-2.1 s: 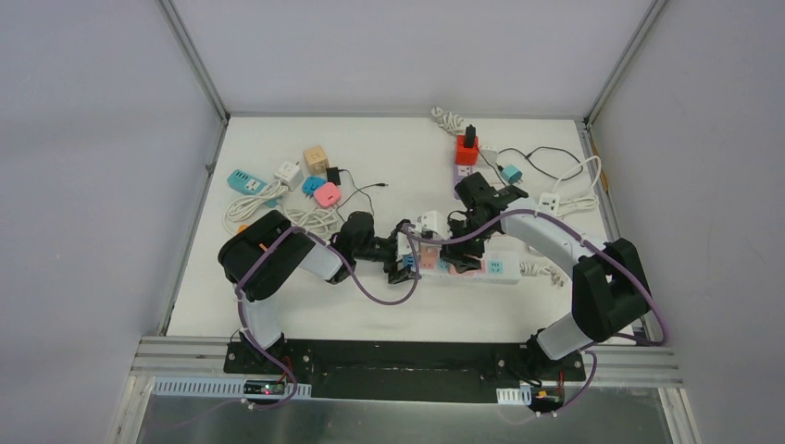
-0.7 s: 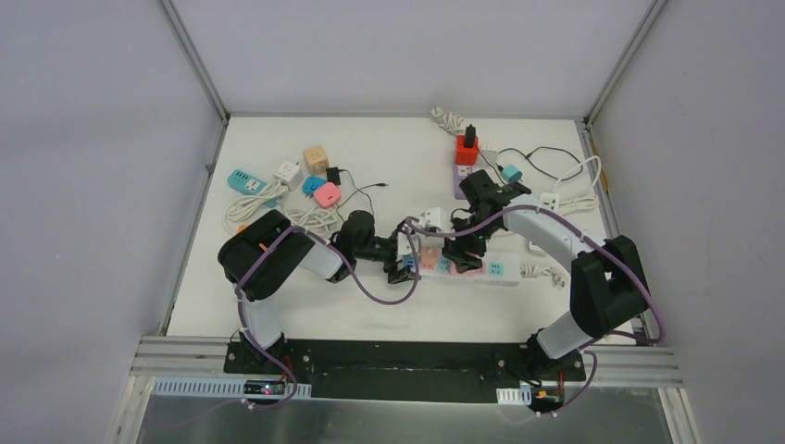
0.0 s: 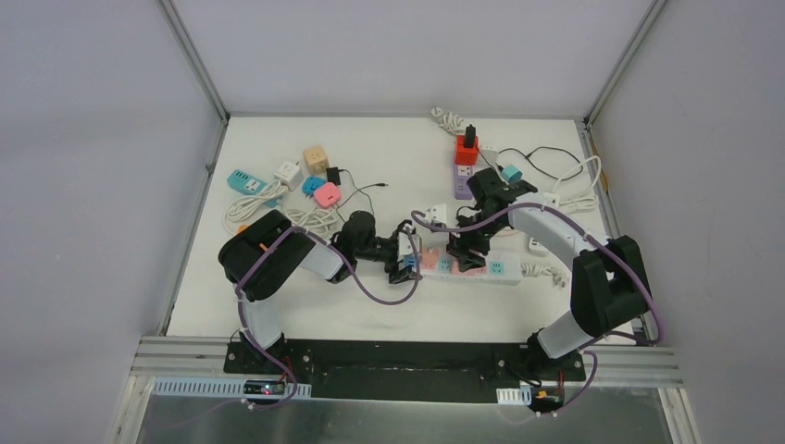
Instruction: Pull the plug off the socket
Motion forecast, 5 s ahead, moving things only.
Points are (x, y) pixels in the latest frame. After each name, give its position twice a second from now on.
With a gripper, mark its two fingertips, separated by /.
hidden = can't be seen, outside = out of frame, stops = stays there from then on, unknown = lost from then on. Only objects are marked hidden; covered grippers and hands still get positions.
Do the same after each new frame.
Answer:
white power strip with coloured sockets: (461, 266) (459, 267) (459, 267) (460, 269) (460, 269) (461, 268) (457, 264) (451, 259) (448, 256) stops
robot's left gripper: (427, 244)/(426, 272) (425, 244)/(424, 273) (426, 244)/(424, 273) (426, 246)/(425, 274) (427, 246)/(425, 274) (427, 247)/(425, 275) (428, 246)/(426, 274) (422, 243)/(424, 271) (408, 235)/(418, 266) (397, 221)/(411, 249) (395, 220)/(408, 248)
robot's right gripper: (460, 269)/(459, 249) (457, 272)/(455, 251) (456, 273)/(454, 253) (458, 274)/(454, 254) (461, 270)/(459, 250) (461, 271)/(459, 251) (474, 272)/(473, 252) (476, 267)/(476, 247) (476, 267)/(476, 247) (474, 264)/(475, 245) (461, 254)/(464, 237)

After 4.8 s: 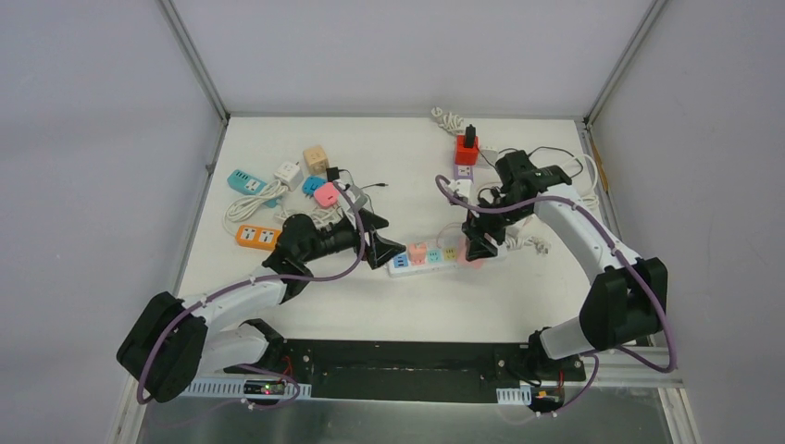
pink cube adapter: (475, 251) (454, 243) (447, 232) (440, 224) (432, 223) (427, 230) (425, 232) (413, 229) (382, 221) (349, 208) (320, 194)
robot's left gripper: (393, 218)/(406, 246) (403, 227)/(419, 258) (416, 237)/(433, 271) (417, 239)/(431, 276) (414, 213)/(434, 246) (422, 202)/(440, 233) (431, 213)/(440, 233) (420, 216)/(430, 236) (396, 226)/(406, 244) (340, 200)/(358, 205) (306, 163)/(323, 157)
robot's right gripper: (468, 257)/(470, 239) (449, 244)/(455, 233) (442, 236)/(447, 226) (433, 221)/(440, 217) (431, 215)/(437, 216) (422, 226)/(427, 227) (422, 226)/(428, 227) (417, 230)/(423, 234) (426, 223)/(431, 224) (432, 226)/(440, 223) (433, 228)/(442, 224)

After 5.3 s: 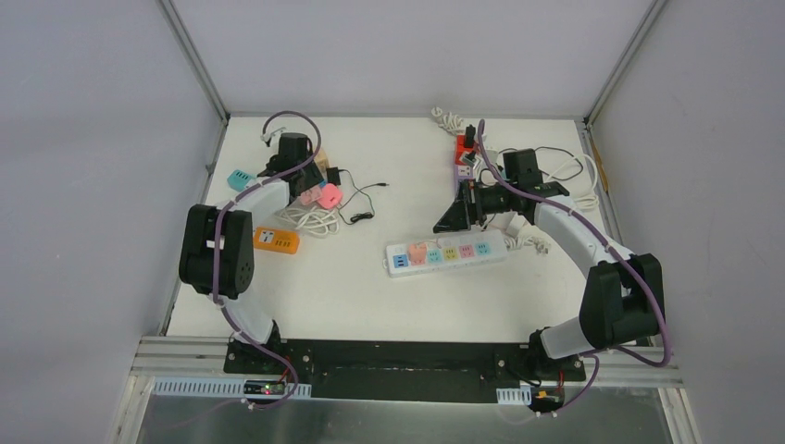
robot's left gripper: (301, 177)/(318, 170) (293, 177)/(320, 165) (306, 170)/(338, 163) (363, 191)/(385, 204) (384, 207)/(402, 233) (379, 209)/(398, 234) (370, 209)/(392, 230) (367, 212)/(389, 230) (366, 218)/(389, 236) (356, 225)/(381, 240) (355, 225)/(380, 240)
robot's right gripper: (434, 229)/(443, 224) (436, 228)/(445, 222) (445, 237)/(456, 221) (454, 249)/(461, 225) (458, 257)/(463, 232) (463, 257)/(468, 224) (450, 257)/(453, 224) (445, 261)/(448, 228) (430, 265)/(430, 231) (420, 270)/(416, 236) (415, 276)/(409, 242)

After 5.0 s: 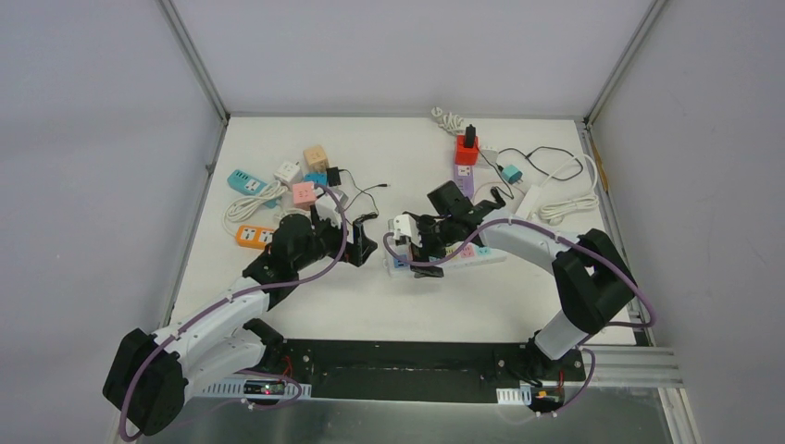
white power strip with coloured sockets: (446, 255) (447, 255) (448, 255) (454, 256) (462, 260) (465, 260) (466, 260) (467, 262) stops
small salmon charger plug with cable: (417, 251) (417, 251) (418, 252) (424, 255) (434, 260) (436, 260) stops
robot's left gripper: (355, 225)/(380, 240) (359, 223)/(382, 240) (362, 226)/(384, 243) (374, 232)/(391, 259) (409, 245)/(415, 277) (415, 248)/(421, 280) (419, 251)/(423, 278) stops
robot's right gripper: (415, 275)/(409, 242) (414, 270)/(410, 245) (417, 257)/(417, 244) (427, 257)/(426, 248) (435, 263)/(433, 255) stops

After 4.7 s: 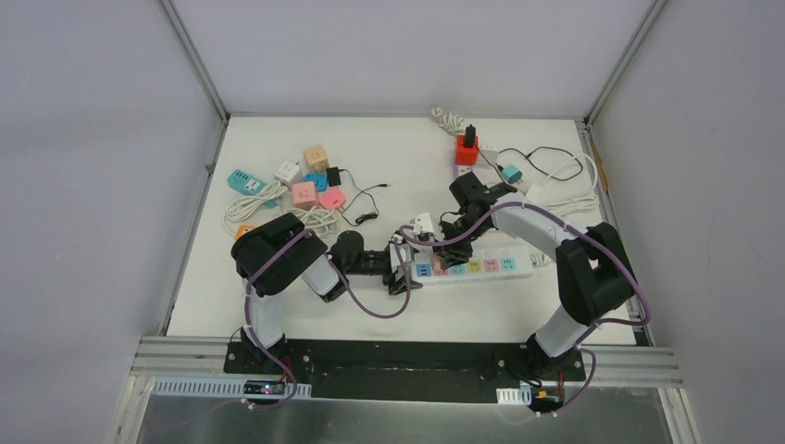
small salmon charger plug with cable: (440, 262) (440, 262) (438, 261) (435, 260) (435, 259) (431, 259) (436, 257) (439, 251) (436, 243) (432, 235) (427, 234)
robot's left gripper: (424, 254)/(425, 281) (423, 254)/(424, 281) (423, 254)/(424, 281) (423, 254)/(424, 281) (423, 253)/(424, 281) (424, 253)/(425, 280) (424, 253)/(425, 280) (424, 253)/(426, 280) (418, 245)/(424, 277) (410, 223)/(423, 252) (413, 227)/(428, 245)
robot's right gripper: (442, 267)/(439, 259) (437, 268)/(435, 259) (438, 266)/(436, 258) (438, 265)/(437, 257) (437, 265)/(436, 257) (441, 262)/(440, 254) (437, 265)/(435, 257) (438, 256)/(437, 248) (435, 252)/(434, 245) (434, 240)/(435, 235) (429, 243)/(429, 240)

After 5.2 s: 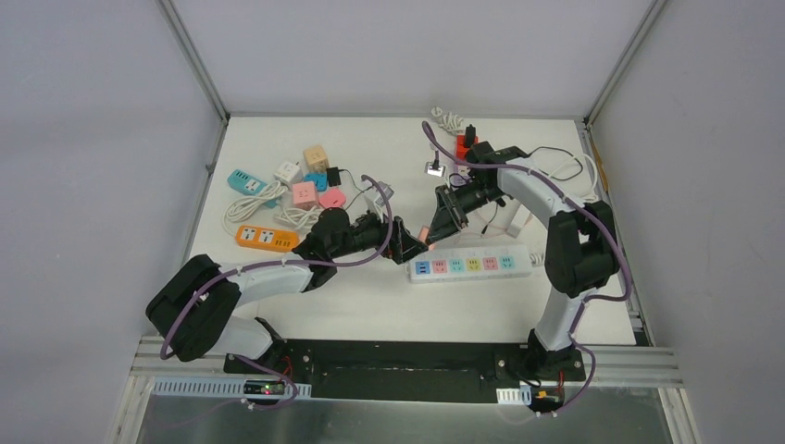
small salmon charger plug with cable: (424, 234) (419, 230) (418, 228) hidden hidden (358, 177) (327, 118) (259, 60) (240, 10) (256, 35) (274, 64)
robot's left gripper: (416, 229)/(429, 245) (416, 229)/(435, 246) (422, 220)/(436, 232) (425, 225)/(434, 233) (415, 241)/(423, 250) (373, 199)/(383, 203) (339, 116)/(350, 118) (258, 49)/(274, 50) (247, 11)/(264, 11) (248, 22)/(265, 23) (269, 51)/(285, 52)
robot's right gripper: (427, 242)/(427, 239) (420, 235)/(423, 235) (418, 231)/(421, 231) (418, 231)/(422, 232) (424, 232)/(433, 232) (457, 215)/(468, 208) (473, 204)/(486, 198) (477, 202)/(489, 194) (472, 201)/(485, 182) (430, 192)/(440, 165) (449, 148)/(449, 148)

